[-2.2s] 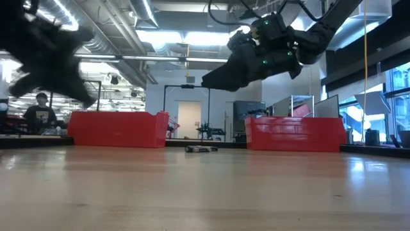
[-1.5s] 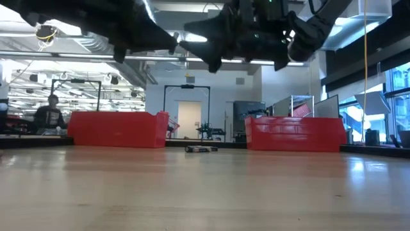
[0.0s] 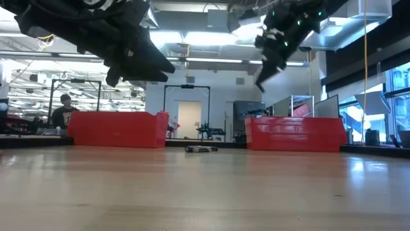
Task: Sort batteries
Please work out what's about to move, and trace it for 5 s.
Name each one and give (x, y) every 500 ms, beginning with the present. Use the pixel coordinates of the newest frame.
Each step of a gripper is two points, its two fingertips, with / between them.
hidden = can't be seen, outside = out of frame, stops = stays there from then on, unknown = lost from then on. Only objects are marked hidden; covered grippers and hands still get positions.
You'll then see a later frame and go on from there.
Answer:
robot's left gripper: (166, 78)/(172, 70) (166, 78)/(172, 71) (166, 78)/(172, 71) (166, 78)/(172, 71) (165, 74)/(171, 66) (165, 64)/(170, 55) (166, 57)/(171, 48) (153, 34)/(158, 26) (38, 83)/(41, 78) outside outside
robot's right gripper: (255, 83)/(255, 83) (269, 121)/(269, 121) (270, 129)/(270, 129) (273, 138)/(273, 138) (275, 125)/(277, 124) (276, 114)/(278, 114) (273, 94)/(275, 94) (235, 60)/(233, 65) (219, 64)/(211, 71) (203, 74)/(198, 79) (203, 73)/(197, 78)

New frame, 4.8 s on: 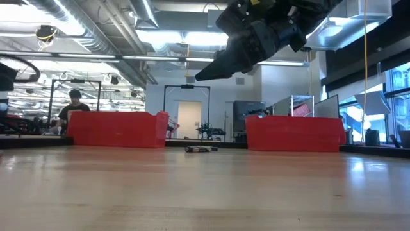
robot's left gripper: outside outside outside outside outside outside/(2, 154) (55, 129)/(56, 129) (168, 82)/(168, 81) (185, 49)/(186, 48) (188, 43)/(188, 42) (186, 50)/(187, 47)
robot's right gripper: (203, 73)/(197, 78) (203, 73)/(197, 78) (202, 72)/(197, 78) (202, 72)/(196, 77) (198, 69)/(194, 74) (198, 69)/(194, 75) (210, 91)/(208, 95) (207, 83)/(206, 85) (201, 38)/(200, 44) (183, 34)/(181, 40) (185, 37)/(185, 39)

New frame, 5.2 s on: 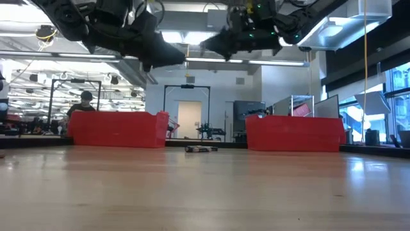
robot's left gripper: (182, 62)/(184, 58) (178, 72)/(180, 69) (177, 73)/(180, 70) (177, 73)/(180, 70) (177, 73)/(180, 70) (174, 78)/(177, 75) (159, 93)/(165, 90) (145, 105)/(150, 103) (144, 98)/(147, 94) outside/(13, 115) outside
robot's right gripper: (199, 42)/(199, 43) (256, 104)/(256, 104) (268, 127)/(269, 127) (271, 133)/(272, 133) (270, 123)/(274, 123) (275, 110)/(273, 114) (263, 125)/(263, 125) (248, 106)/(248, 106) (227, 94)/(227, 94) (202, 83)/(202, 83) (201, 84)/(201, 84)

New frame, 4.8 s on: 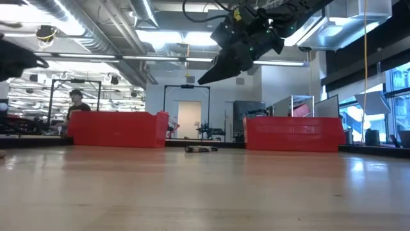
robot's left gripper: outside outside outside (109, 100)/(109, 100) (163, 80)/(163, 80) (124, 105)/(125, 105) (117, 127)/(117, 127) (117, 135)/(119, 135) (120, 132)/(126, 131) (127, 98)/(133, 96) (150, 72)/(154, 68)
robot's right gripper: (200, 82)/(200, 82) (203, 86)/(203, 86) (207, 90)/(207, 90) (199, 89)/(199, 90) (193, 71)/(194, 74) (196, 79)/(197, 80) (197, 81)/(198, 80) (197, 81)/(198, 81) (199, 86)/(200, 85) (205, 103)/(204, 103) (196, 131)/(198, 130)

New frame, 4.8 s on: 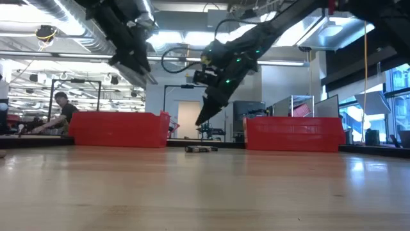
red plastic bin: (294, 134) (294, 134) (301, 134) (304, 134) stops
robot's left gripper: (144, 75)/(149, 72) (147, 80)/(152, 77) (147, 84)/(152, 81) (152, 81)/(156, 78) stops
robot's right gripper: (198, 123)/(199, 123) (200, 137)/(203, 135) (225, 137)/(226, 137) (224, 137)/(225, 137) (208, 130)/(210, 130) (215, 141)/(215, 140) (218, 149)/(218, 148) (214, 152)/(214, 152) (209, 144)/(211, 144) (219, 137)/(225, 135) (207, 142)/(215, 142)

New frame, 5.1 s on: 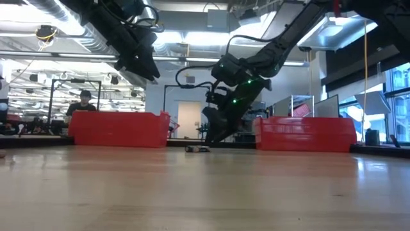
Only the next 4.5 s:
black and copper battery: (202, 150) (201, 150) (194, 151) stops
dark battery: (193, 149) (193, 149) (185, 150) (180, 150) stops
gray battery: (203, 148) (201, 148) (197, 149) (193, 150) (193, 150) (193, 149) (201, 147) (209, 147) (217, 147) (217, 147)
robot's left gripper: (153, 79)/(158, 77) (153, 79)/(158, 77) (153, 79)/(158, 77) (153, 79)/(158, 77) (153, 79)/(158, 77) (154, 79)/(158, 77) (160, 85)/(164, 83) (167, 98)/(171, 96) stops
robot's right gripper: (207, 142)/(216, 142) (206, 145)/(215, 145) (202, 149)/(210, 148) (196, 142)/(202, 141) (200, 150)/(204, 150) (201, 154)/(201, 154) (209, 137)/(209, 137) (218, 132)/(220, 131) (213, 130)/(220, 130) (216, 139)/(225, 139)

